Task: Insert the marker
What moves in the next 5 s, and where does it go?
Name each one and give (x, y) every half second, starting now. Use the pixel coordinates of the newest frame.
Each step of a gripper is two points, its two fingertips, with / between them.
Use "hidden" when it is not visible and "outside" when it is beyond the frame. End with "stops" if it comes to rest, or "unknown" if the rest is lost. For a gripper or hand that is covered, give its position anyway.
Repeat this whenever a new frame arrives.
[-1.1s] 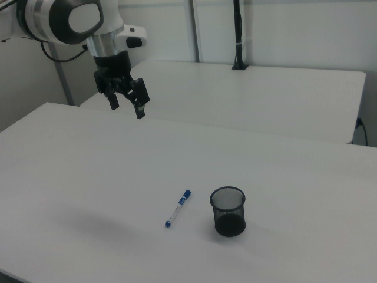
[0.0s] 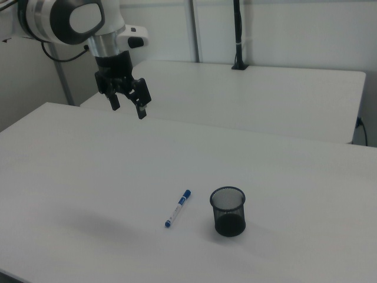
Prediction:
blue and white marker: (178, 209) (178, 209) (178, 209) (178, 209) (178, 209) (178, 208) (179, 204) (188, 167) (212, 159) (223, 165) (230, 174)
gripper: (143, 117)/(119, 109) (154, 121)/(126, 117) (183, 140)/(157, 137) (196, 171)/(171, 166) (198, 190)/(175, 184) (196, 201)/(182, 197) (191, 198)/(187, 197) (201, 156)/(197, 155) (223, 140)/(219, 139) (241, 144)/(236, 143) (244, 161)/(239, 160)

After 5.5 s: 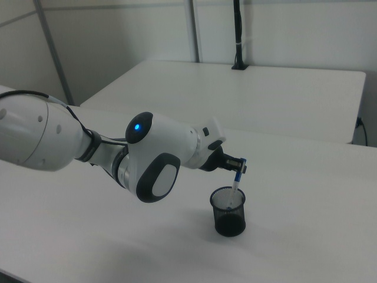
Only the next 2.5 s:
blue and white marker: (236, 183) (233, 190) (231, 197) (228, 204) stops
gripper: (244, 169)/(240, 168) (251, 168)/(234, 163) (248, 156)/(228, 148) (215, 133)/(194, 123) (165, 128)/(144, 116) (150, 123)/(129, 112)

